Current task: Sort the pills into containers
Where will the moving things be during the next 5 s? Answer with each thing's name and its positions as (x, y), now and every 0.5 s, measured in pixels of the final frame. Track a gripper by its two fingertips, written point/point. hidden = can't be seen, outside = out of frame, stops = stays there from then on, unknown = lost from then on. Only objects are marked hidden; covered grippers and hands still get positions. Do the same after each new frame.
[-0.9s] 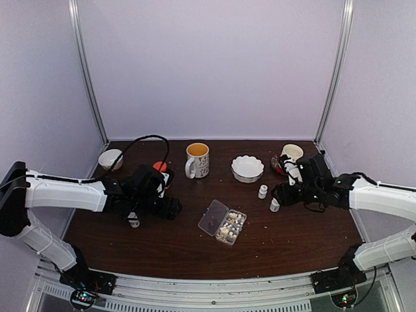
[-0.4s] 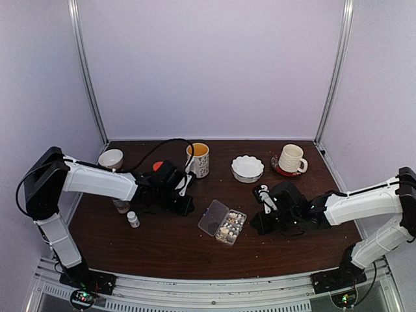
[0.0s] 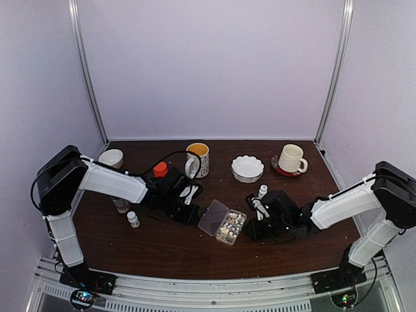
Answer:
robot's left gripper: (199, 221)/(199, 221) (206, 220)/(206, 220) (216, 220)/(221, 222) (211, 224)/(221, 228) (212, 223)/(221, 228) (213, 223)/(222, 227) (216, 225)/(222, 228) (218, 223)/(223, 225) (217, 221)/(224, 224) (191, 183)/(205, 187) (114, 185)/(134, 186)
robot's right gripper: (242, 232)/(242, 232) (238, 233)/(238, 233) (237, 233)/(237, 233) (240, 229)/(241, 229) (233, 220)/(241, 218) (236, 229)/(243, 227) (242, 231)/(243, 231) (237, 230)/(237, 230) (239, 228)/(239, 228) (259, 201)/(264, 200) (298, 180)/(319, 181)

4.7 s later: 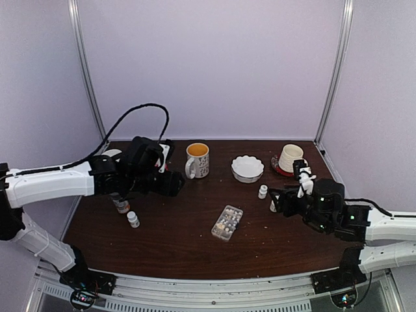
grey-capped pill bottle: (119, 199) (119, 199) (119, 199) (119, 199) (135, 193) (149, 192) (155, 192) stops
robot's left gripper: (166, 177)/(184, 182) (94, 181)/(109, 179) (85, 203)/(85, 203) (106, 207)/(106, 207) (130, 201)/(130, 201) (149, 203)/(149, 203) (114, 186)/(122, 182) (87, 167)/(110, 163) (83, 170)/(106, 171) (82, 166)/(104, 167) (83, 166)/(105, 167)
robot's right gripper: (270, 190)/(285, 188) (304, 178)/(325, 180) (306, 179)/(328, 181) (308, 179)/(329, 180) (307, 178)/(328, 180) (308, 178)/(329, 179) (312, 171)/(337, 173) (314, 168)/(337, 169) (314, 165)/(336, 166) stops

